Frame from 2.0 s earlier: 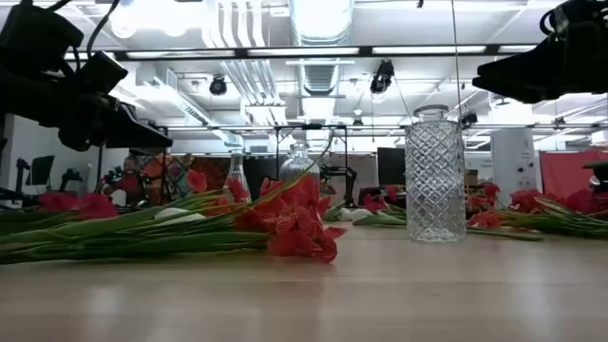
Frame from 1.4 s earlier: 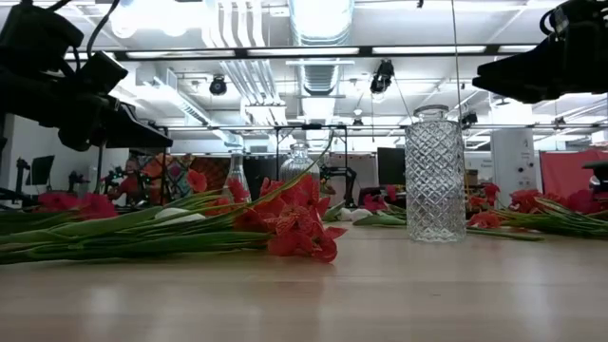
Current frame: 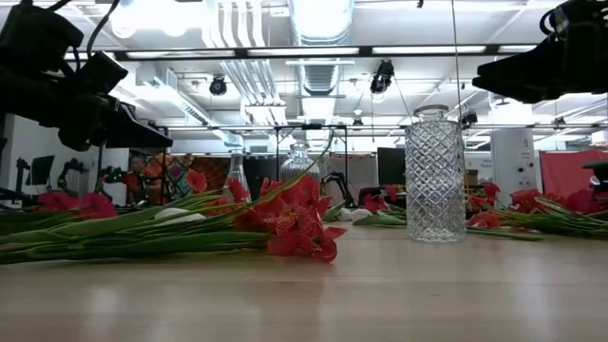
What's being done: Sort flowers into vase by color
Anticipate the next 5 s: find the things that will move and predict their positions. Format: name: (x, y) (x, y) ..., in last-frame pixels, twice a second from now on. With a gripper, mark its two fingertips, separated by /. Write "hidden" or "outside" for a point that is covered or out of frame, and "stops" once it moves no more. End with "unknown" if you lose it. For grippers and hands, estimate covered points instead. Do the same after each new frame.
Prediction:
white tulip: (106, 225) (106, 225) (106, 225) (106, 225) (106, 225) (106, 225) (106, 225) (106, 225) (106, 225) (108, 225) (116, 194)
robot's left gripper: (170, 144)/(170, 144) (170, 144)/(170, 144) (177, 60)/(177, 60) outside (209, 21)/(209, 21) (88, 114)/(88, 114) (11, 201)/(8, 199) (34, 226)/(25, 228) (56, 240)/(49, 244) (55, 249)/(54, 249) (79, 197)/(79, 197)
robot's right gripper: (473, 104)/(467, 106) (473, 103)/(467, 106) (469, 88)/(466, 111) (459, 74)/(455, 103) (457, 72)/(453, 102) stops

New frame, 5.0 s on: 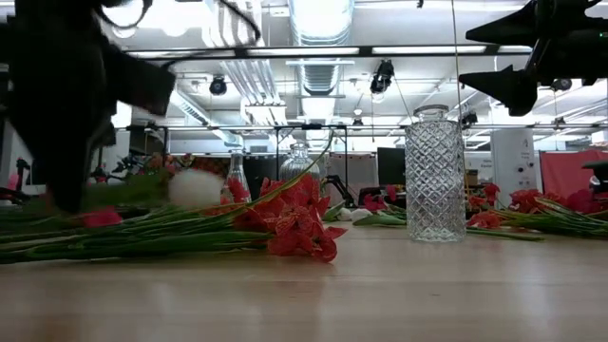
white tulip: (116, 194) hidden hidden (298, 46) (297, 54) (298, 63) (303, 70) (302, 74) (305, 99) (306, 119) (305, 124)
robot's left gripper: (79, 197)/(79, 197) outside outside outside (297, 10)/(297, 10) (302, 18)/(302, 18) (309, 32)/(309, 31) (308, 35)/(309, 33) (307, 44)/(309, 35) (259, 61)/(258, 44) (163, 96)/(165, 77)

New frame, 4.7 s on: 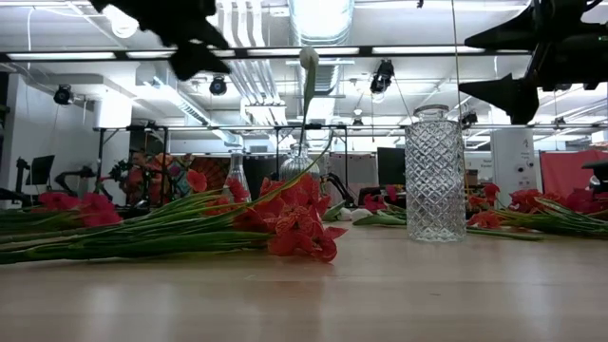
dark pink flower sprig: (49, 215) (49, 215) (49, 215) (49, 215) (49, 215) (49, 215) (54, 213) (91, 169) (158, 72) (203, 30) (227, 49)
robot's left gripper: (218, 72)/(216, 52) (150, 114)/(153, 98) (43, 163)/(49, 172) outside outside outside outside (65, 181)/(65, 181) (181, 37)/(181, 37) outside (228, 21)/(229, 21)
robot's right gripper: (457, 77)/(454, 112) (457, 75)/(454, 111) (452, 52)/(449, 89) (438, 53)/(438, 87) (431, 49)/(432, 83) stops

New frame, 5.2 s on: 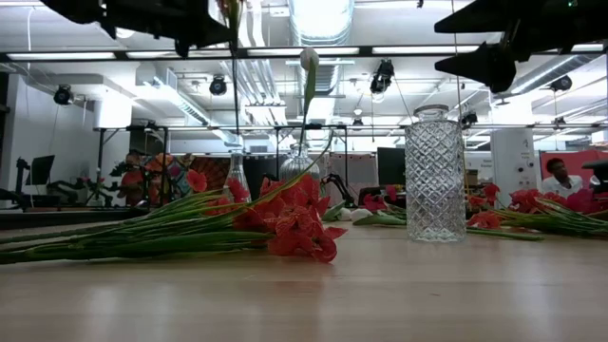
dark pink flower sprig: (235, 59) (242, 72) (238, 76) (241, 79) (242, 83) (241, 86) (244, 131) stops
robot's left gripper: (239, 38)/(239, 38) (245, 48)/(245, 48) (242, 57)/(242, 57) (246, 66)/(246, 66) (245, 71)/(246, 71) (243, 78)/(245, 77) (236, 93)/(241, 89) (212, 71)/(217, 63) (188, 57)/(191, 46) (188, 63)/(188, 50) (178, 78)/(177, 67)
robot's right gripper: (431, 50)/(432, 81) (431, 53)/(432, 84) (431, 53)/(432, 84) (431, 53)/(432, 84) (431, 52)/(432, 84) (431, 52)/(432, 84) (431, 52)/(432, 84) (431, 55)/(434, 91) (422, 82)/(443, 108) (461, 127)/(492, 142) (538, 184)/(582, 185)

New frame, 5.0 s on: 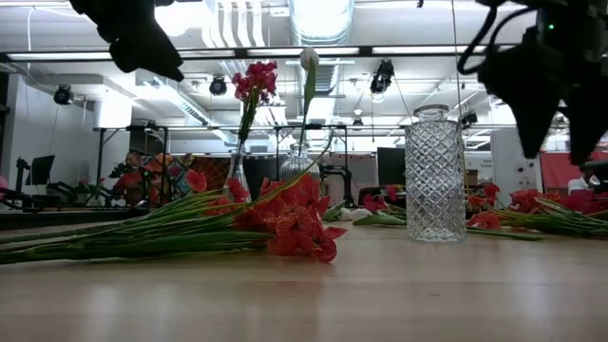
orange-red flower sprig: (556, 216) (556, 216) (556, 218) (553, 218) (539, 209) (525, 171) (477, 102) (450, 58) (428, 19) (431, 27) (430, 32)
robot's left gripper: (178, 78)/(177, 67) (172, 85)/(170, 75) (174, 86)/(171, 77) (184, 85)/(183, 76) (191, 100)/(189, 90) (182, 93)/(171, 77) (164, 66)/(140, 40) (182, 94)/(161, 69) (200, 80)/(181, 51) (221, 47)/(208, 16) (224, 47)/(212, 18)
robot's right gripper: (538, 184)/(582, 185) (572, 232)/outside (565, 258)/outside (570, 259)/(596, 252) (588, 250)/(589, 249) (550, 194)/(551, 194) (478, 126)/(479, 127) (414, 20)/(414, 22) outside outside (416, 2)/(415, 4)

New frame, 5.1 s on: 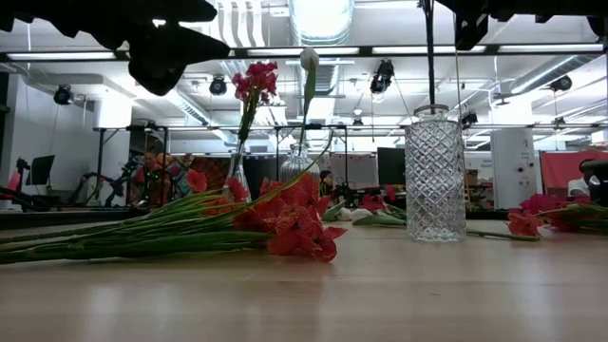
orange-red flower sprig: (429, 32) (424, 40) (428, 90) (429, 97) stops
orange-red flower sprig: (157, 215) (157, 215) (157, 215) (157, 215) (157, 215) (157, 215) (161, 194) (167, 159) (166, 114) (154, 52) (145, 16)
robot's left gripper: (224, 47)/(212, 18) (224, 49)/(212, 20) (221, 50)/(210, 24) (205, 67)/(195, 43) (131, 157)/(135, 153) (129, 211)/(135, 215) (119, 237)/(121, 238) (119, 212)/(119, 212) (143, 97)/(143, 97) (174, 7)/(174, 7) outside
robot's right gripper: (415, 4)/(414, 5) (412, 11)/(409, 21) (414, 40)/(409, 58) (424, 62)/(423, 86) (451, 82)/(454, 101) (480, 96)/(482, 116) (495, 95)/(494, 118) (523, 84)/(515, 111) (546, 71)/(533, 102) (537, 49)/(521, 80) (509, 18)/(490, 47)

